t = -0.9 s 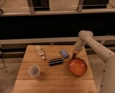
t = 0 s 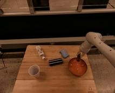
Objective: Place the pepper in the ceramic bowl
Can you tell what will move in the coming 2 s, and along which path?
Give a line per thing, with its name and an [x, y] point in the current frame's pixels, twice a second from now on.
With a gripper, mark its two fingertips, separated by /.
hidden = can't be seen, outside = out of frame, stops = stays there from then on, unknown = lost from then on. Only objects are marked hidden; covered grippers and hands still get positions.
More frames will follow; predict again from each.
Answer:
dark red pepper: [79, 57] [81, 61] [81, 62] [80, 63] [78, 65]
robot gripper: [77, 56]/[81, 58] [79, 59]/[83, 60] [79, 60]/[83, 62] [78, 58]/[83, 61] [76, 56]/[83, 61]

